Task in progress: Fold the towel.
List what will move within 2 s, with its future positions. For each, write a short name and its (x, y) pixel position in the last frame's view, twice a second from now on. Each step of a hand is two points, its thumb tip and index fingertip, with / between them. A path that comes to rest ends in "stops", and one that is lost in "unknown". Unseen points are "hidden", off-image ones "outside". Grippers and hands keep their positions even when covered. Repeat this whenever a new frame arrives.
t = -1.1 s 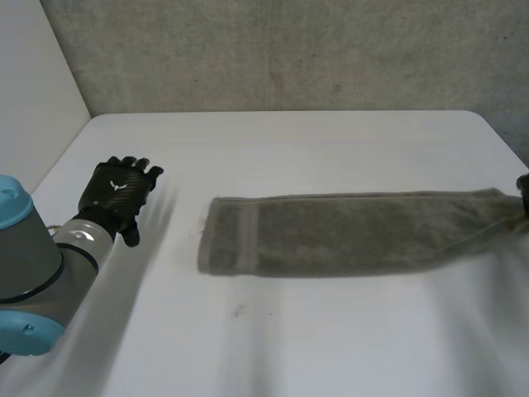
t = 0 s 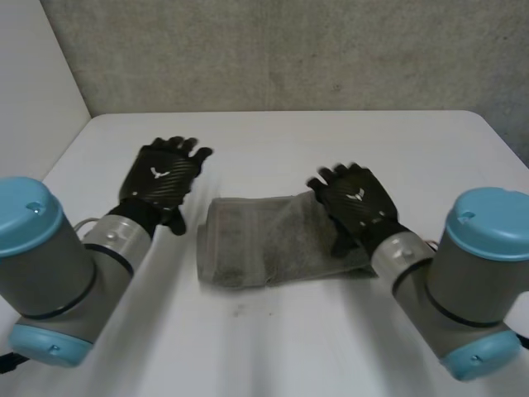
gray towel: (283, 238) (289, 237) (266, 244) (260, 246) (260, 246)
left robot hand: (179, 231)/(210, 151) (200, 249)/(229, 171) (179, 243)/(201, 163) (191, 241)/(210, 161) (214, 242)/(230, 162)
right robot hand: (337, 253)/(309, 183) (374, 235)/(361, 188) (264, 298)/(231, 257) (265, 282)/(233, 230) (305, 241)/(280, 176)

